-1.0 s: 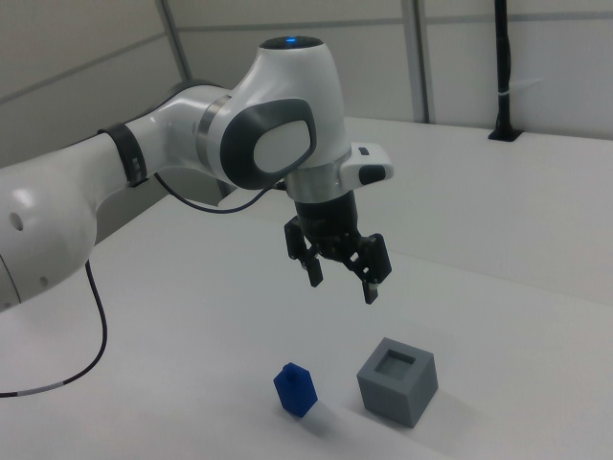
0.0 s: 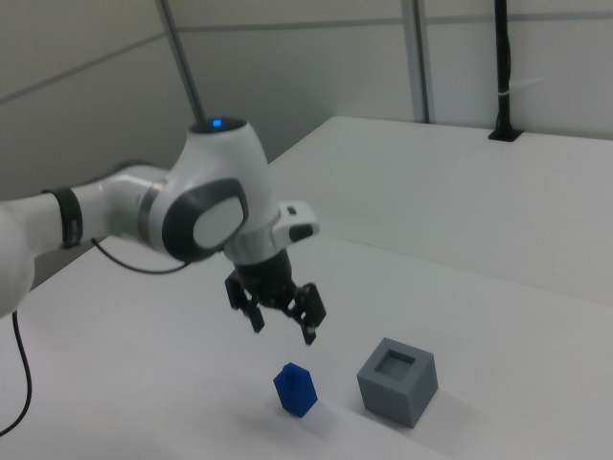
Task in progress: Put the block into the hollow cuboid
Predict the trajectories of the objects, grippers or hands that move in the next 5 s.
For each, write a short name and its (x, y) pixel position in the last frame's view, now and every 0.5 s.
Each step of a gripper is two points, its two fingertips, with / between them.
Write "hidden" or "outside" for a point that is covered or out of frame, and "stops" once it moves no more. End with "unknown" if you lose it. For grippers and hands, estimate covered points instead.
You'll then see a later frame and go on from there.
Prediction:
blue block: (296, 390) (296, 389) (297, 389) (297, 388) (317, 349) (359, 328) (383, 328) (390, 341) (393, 351) stops
gripper: (311, 340)/(263, 329) (307, 375)/(262, 364) (309, 397)/(268, 386) (304, 395)/(281, 389) (319, 362)/(296, 356) (370, 326)/(346, 317) (400, 344)/(374, 335) (406, 359)/(379, 350) (401, 357)/(374, 348) (398, 363)/(371, 354) (404, 363)/(364, 350)

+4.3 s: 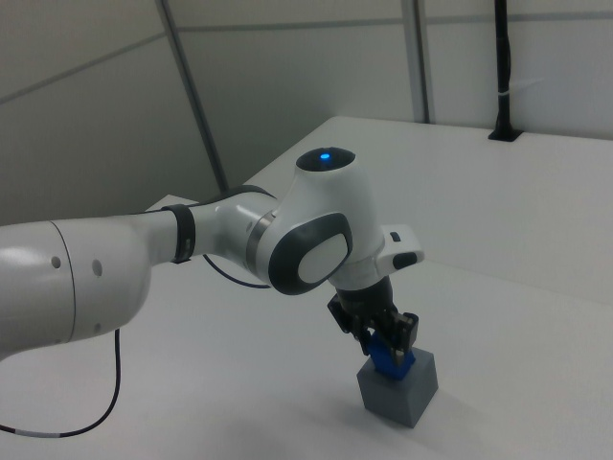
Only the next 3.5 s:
gripper: (398, 361)/(372, 352) (400, 364)/(369, 354) (406, 348)/(358, 334) (371, 314)/(321, 300) (346, 299)/(298, 285) (342, 302)/(295, 289) (345, 302)/(297, 289) (348, 301)/(300, 287)

